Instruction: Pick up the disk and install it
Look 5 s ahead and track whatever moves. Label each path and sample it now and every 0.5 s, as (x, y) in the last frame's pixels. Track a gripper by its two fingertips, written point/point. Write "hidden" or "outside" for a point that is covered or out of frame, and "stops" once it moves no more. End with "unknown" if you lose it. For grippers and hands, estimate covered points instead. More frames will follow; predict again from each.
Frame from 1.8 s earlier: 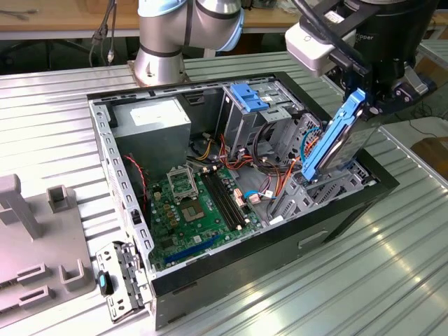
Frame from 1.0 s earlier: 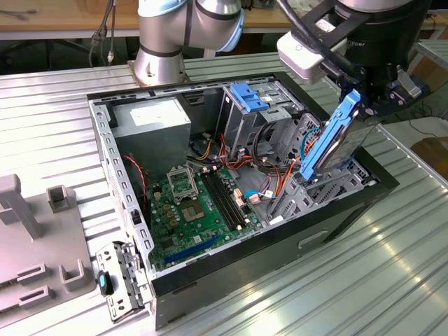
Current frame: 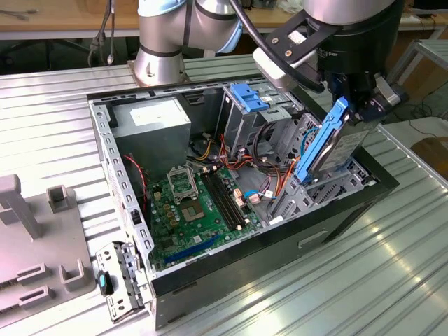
hard disk in blue caddy: (345, 135) (345, 136) (344, 137) (343, 138) (342, 139) (341, 140) (341, 141) (340, 142) (340, 143) (314, 182) (308, 192)
gripper: (345, 102)/(359, 115) (344, 103)/(358, 115) (344, 103)/(358, 116) (343, 105)/(357, 118) (342, 107)/(355, 120) (341, 108)/(355, 121) (341, 109)/(354, 122) (339, 111)/(352, 124) (338, 113)/(351, 125) (337, 111)/(353, 127) (338, 111)/(355, 127)

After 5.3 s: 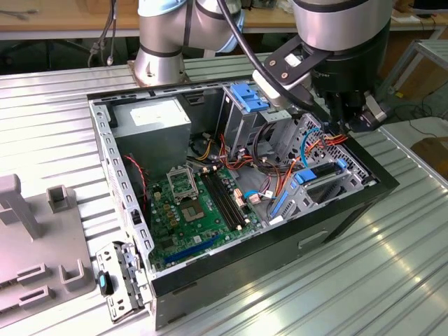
gripper: (341, 116)/(350, 125) (339, 125)/(339, 125) (333, 129)/(333, 130) (330, 131)/(331, 131) (333, 130)/(333, 131) (337, 131)/(337, 131) (341, 130)/(342, 130) (341, 130)/(342, 130) (341, 130)/(342, 130) (344, 130)/(344, 130) (347, 129)/(347, 129)

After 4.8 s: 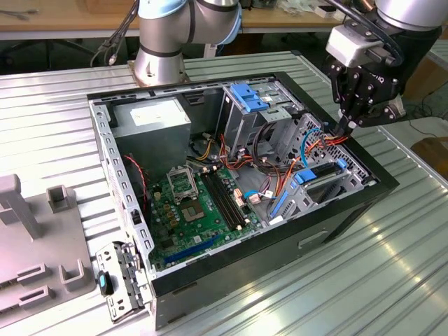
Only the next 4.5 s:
gripper: (345, 129)/(346, 129) (347, 128)/(348, 129) (349, 128)/(349, 128) (351, 127)/(351, 128) (352, 127)/(352, 127) (354, 127)/(354, 127) (356, 126)/(356, 126) (358, 125)/(358, 126) (360, 123)/(360, 123) (362, 119)/(362, 120)

